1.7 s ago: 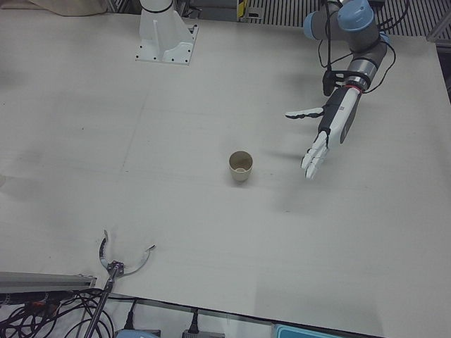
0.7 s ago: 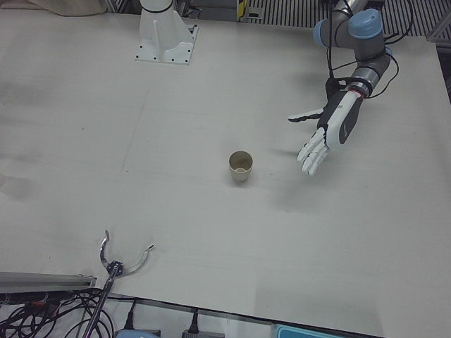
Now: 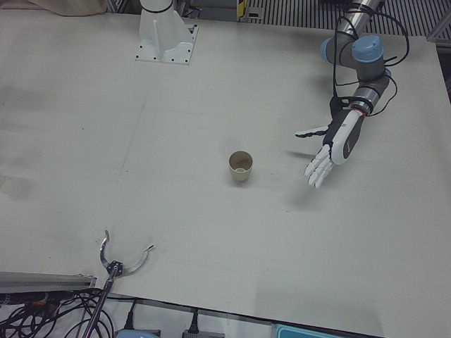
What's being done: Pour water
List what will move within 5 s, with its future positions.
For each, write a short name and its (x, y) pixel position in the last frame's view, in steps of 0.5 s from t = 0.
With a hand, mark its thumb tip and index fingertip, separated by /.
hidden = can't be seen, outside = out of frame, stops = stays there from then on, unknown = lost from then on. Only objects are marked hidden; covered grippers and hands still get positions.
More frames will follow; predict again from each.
beige cup: (240, 165) (240, 165) (240, 165) (240, 165) (240, 165) (240, 165) (240, 165) (241, 164) (242, 162) (244, 159) (246, 157)
right robot hand: (296, 134)/(305, 175) (277, 140)/(282, 181) (259, 145)/(259, 187) (252, 149)/(251, 189) (246, 152)/(245, 192) (242, 152)/(240, 192) (238, 151)/(236, 192) (240, 151)/(233, 183) (243, 151)/(231, 172) (246, 149)/(233, 168) (248, 147)/(235, 165)

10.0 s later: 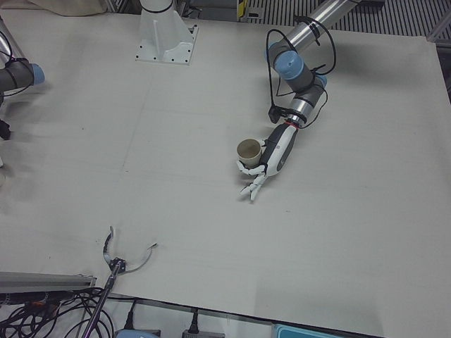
beige cup: (249, 154) (249, 154) (244, 152) (236, 150) (193, 137) (149, 124) (129, 117) (109, 110) (95, 105) (95, 106) (101, 109)
white cup: hidden hidden hidden hidden hidden hidden hidden hidden (19, 74) (9, 81) (2, 87)
right robot hand: (250, 144)/(237, 162) (251, 144)/(237, 162) (245, 142)/(232, 160) (238, 139)/(225, 157) (194, 127)/(181, 145) (149, 114)/(136, 133) (129, 108)/(116, 126) (109, 101)/(96, 120) (95, 97)/(82, 116) (95, 99)/(82, 117) (101, 101)/(87, 120)
left robot hand: outside outside outside outside outside outside outside outside (26, 63)/(34, 90) (16, 71)/(17, 101) (8, 77)/(4, 111)

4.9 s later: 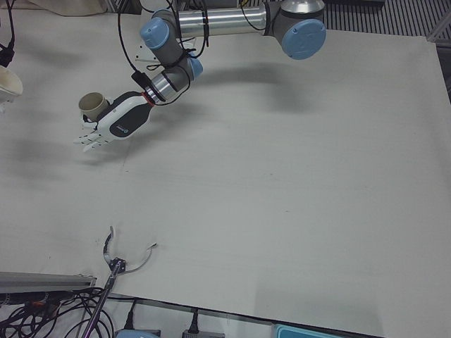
beige cup: (95, 107) (121, 118) (147, 129) (152, 130) (154, 131) (155, 132) (156, 132) (156, 132) (157, 132) (159, 131) (207, 142)
right robot hand: (95, 99)/(82, 118) (122, 108)/(107, 127) (148, 117)/(132, 136) (153, 119)/(136, 138) (155, 120)/(139, 140) (157, 120)/(140, 140) (157, 120)/(140, 140) (158, 120)/(141, 140) (158, 120)/(141, 140) (161, 119)/(144, 139) (208, 130)/(192, 151)

